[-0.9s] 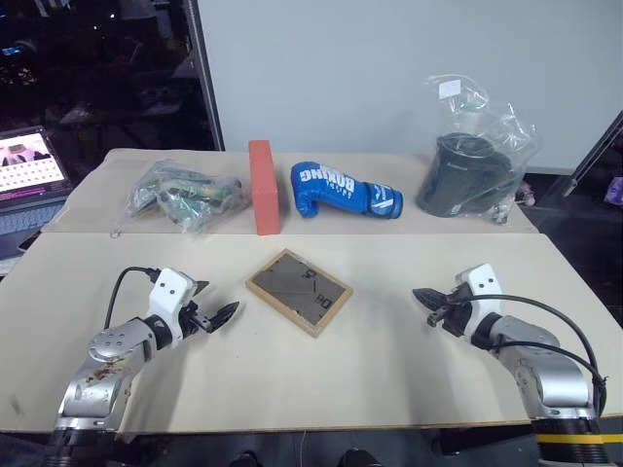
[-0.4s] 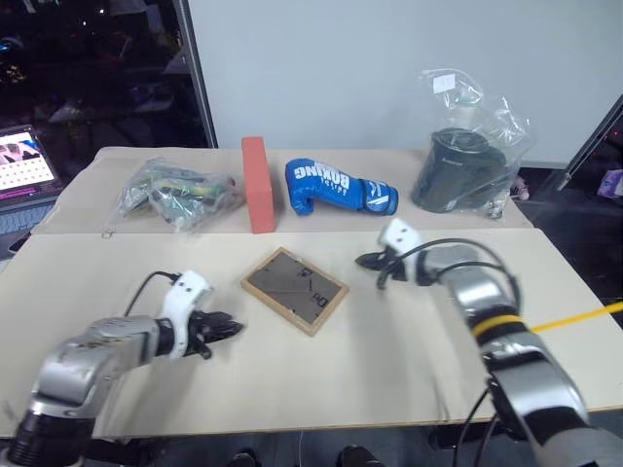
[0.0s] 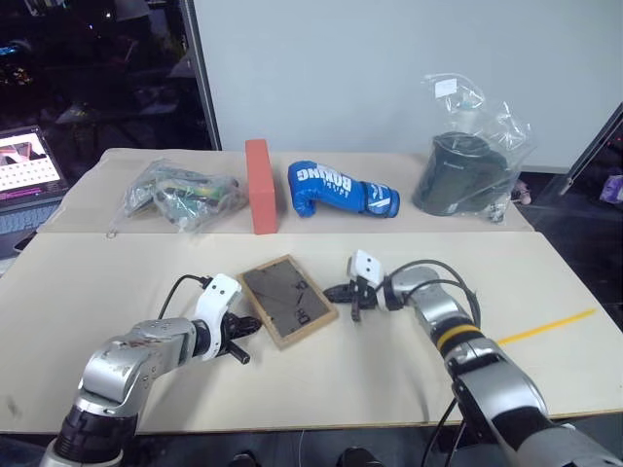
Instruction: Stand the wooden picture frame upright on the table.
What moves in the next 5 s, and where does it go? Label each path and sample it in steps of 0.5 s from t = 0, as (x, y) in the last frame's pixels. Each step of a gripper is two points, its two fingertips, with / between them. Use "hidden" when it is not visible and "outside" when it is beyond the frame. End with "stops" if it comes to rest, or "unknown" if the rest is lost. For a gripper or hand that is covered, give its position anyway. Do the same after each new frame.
wooden picture frame: (287, 301) (286, 330) (292, 329) (297, 327) (297, 324) (295, 321) (295, 316) (297, 308) (300, 301) (307, 292) (302, 292)
left gripper: (262, 324)/(258, 320) (248, 345)/(247, 341) (272, 340)/(267, 339) (296, 335)/(286, 337) (298, 333)/(290, 339) (291, 333)/(285, 338) (289, 328)/(283, 333) (290, 320)/(284, 324) (292, 312)/(286, 316) (298, 303)/(292, 308) (289, 301)/(278, 305)
right gripper: (322, 295)/(324, 291) (323, 343)/(324, 340) (328, 342)/(329, 338) (333, 340)/(334, 336) (329, 328)/(331, 319) (322, 306)/(326, 289) (319, 298)/(321, 284) (341, 277)/(336, 285) (364, 256)/(351, 285) (354, 251)/(347, 283) (331, 259)/(333, 282)

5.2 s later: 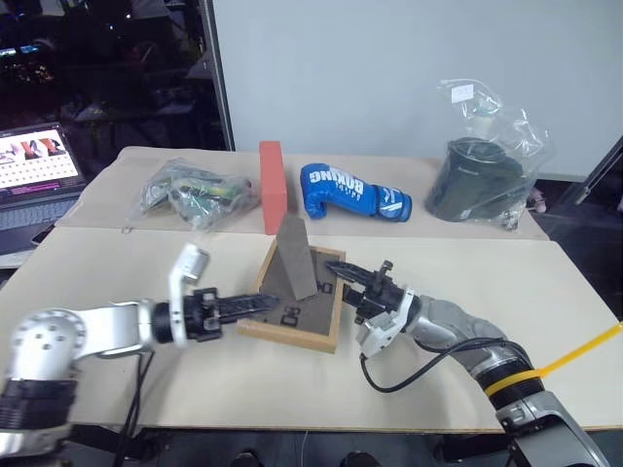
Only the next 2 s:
wooden picture frame: (296, 295) (315, 246) (325, 234) (338, 243) (351, 251)
left gripper: (280, 302)/(267, 306) (221, 293)/(202, 276) (232, 306)/(212, 285) (237, 305)/(220, 282) (242, 304)/(227, 279)
right gripper: (324, 264)/(328, 281) (336, 236)/(333, 257) (336, 252)/(332, 259) (339, 273)/(341, 275) (342, 295)/(350, 290)

